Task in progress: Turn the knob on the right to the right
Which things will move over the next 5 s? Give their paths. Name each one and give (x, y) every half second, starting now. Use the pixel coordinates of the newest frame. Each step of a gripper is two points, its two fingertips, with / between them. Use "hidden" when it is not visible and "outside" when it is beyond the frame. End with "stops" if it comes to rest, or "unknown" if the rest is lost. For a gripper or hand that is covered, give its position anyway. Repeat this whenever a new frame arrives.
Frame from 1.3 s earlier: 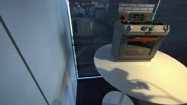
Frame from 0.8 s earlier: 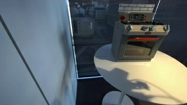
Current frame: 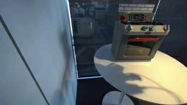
gripper: outside outside outside outside outside outside/(186, 18) outside/(177, 23) (182, 26)/(170, 25) (177, 28)/(166, 26) (174, 29)/(164, 27) (173, 27)/(162, 26)

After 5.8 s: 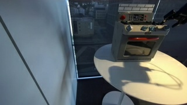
gripper: (171, 27)/(161, 24) (171, 27)/(161, 24) (170, 28)/(161, 25) (168, 28)/(161, 25) (168, 28)/(164, 26) (168, 27)/(166, 27) stops

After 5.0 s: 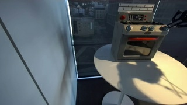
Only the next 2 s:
gripper: (168, 28)/(166, 26) (173, 28)/(167, 20) outside/(177, 22) outside outside

